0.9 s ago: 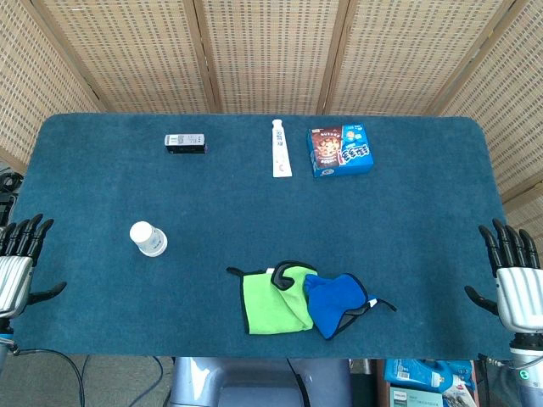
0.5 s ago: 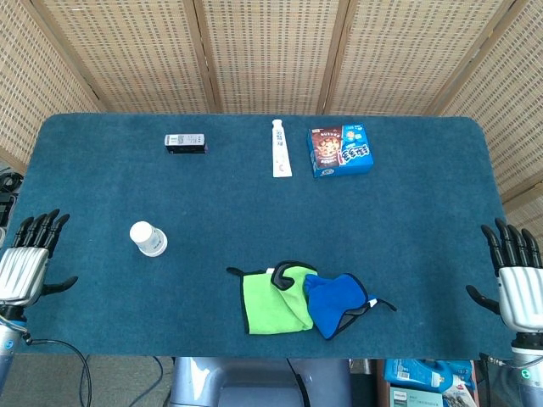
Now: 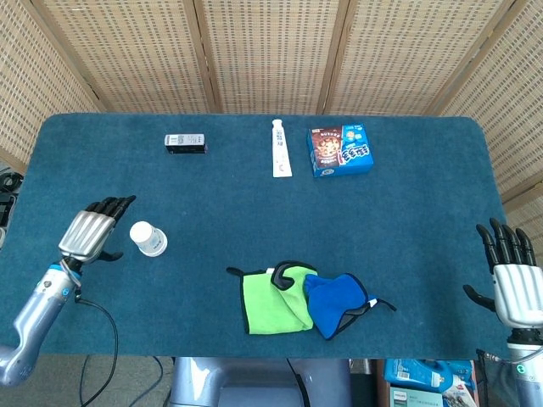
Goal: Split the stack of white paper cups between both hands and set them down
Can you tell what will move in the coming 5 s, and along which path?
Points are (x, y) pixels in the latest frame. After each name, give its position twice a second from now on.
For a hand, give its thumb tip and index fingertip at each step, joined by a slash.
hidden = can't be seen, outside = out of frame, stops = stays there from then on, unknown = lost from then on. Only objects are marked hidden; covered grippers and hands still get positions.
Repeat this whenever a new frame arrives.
stack of white paper cups: (148, 239) (148, 239) (150, 238) (162, 233) (198, 221) (260, 227) (281, 233) (292, 237) stops
left robot hand: (123, 254)/(136, 197) (144, 250)/(157, 214) (142, 250)/(153, 220) (153, 244)/(155, 216) (185, 231)/(185, 205) (246, 234)/(247, 209) (268, 239)/(270, 214) (279, 243)/(280, 217) stops
right robot hand: (464, 286)/(477, 225) (466, 285)/(481, 224) (465, 284)/(480, 224) (460, 283)/(472, 223) (435, 270)/(432, 216) (394, 248)/(380, 221) (347, 249)/(330, 228) (315, 251)/(297, 232) (306, 251)/(287, 233) (307, 251)/(289, 232) (307, 251)/(293, 235)

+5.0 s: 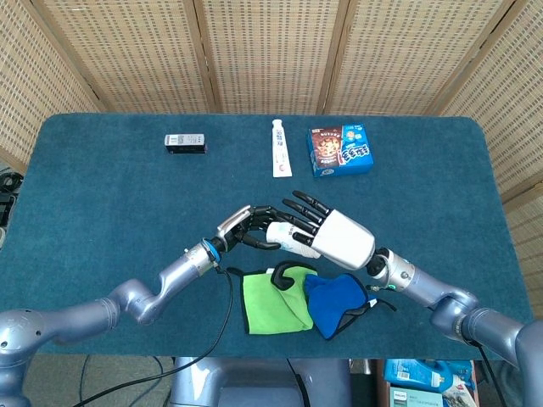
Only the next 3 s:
stack of white paper cups: (290, 237) (272, 226) (212, 208) (158, 206) (133, 215) (142, 220) (144, 221)
white paper cup: (300, 240) (311, 241) (348, 241) (381, 237) (395, 234) (387, 230) (382, 228)
left robot hand: (281, 246)/(280, 220) (262, 235)/(262, 210) (203, 217)/(203, 192) (151, 215)/(152, 190) (128, 225)/(129, 200) (132, 228)/(137, 178) (123, 223)/(122, 163)
right robot hand: (307, 251)/(293, 235) (321, 252)/(308, 234) (352, 252)/(340, 239) (371, 250)/(361, 240) (374, 245)/(364, 239) (367, 241)/(350, 231) (369, 236)/(348, 212)

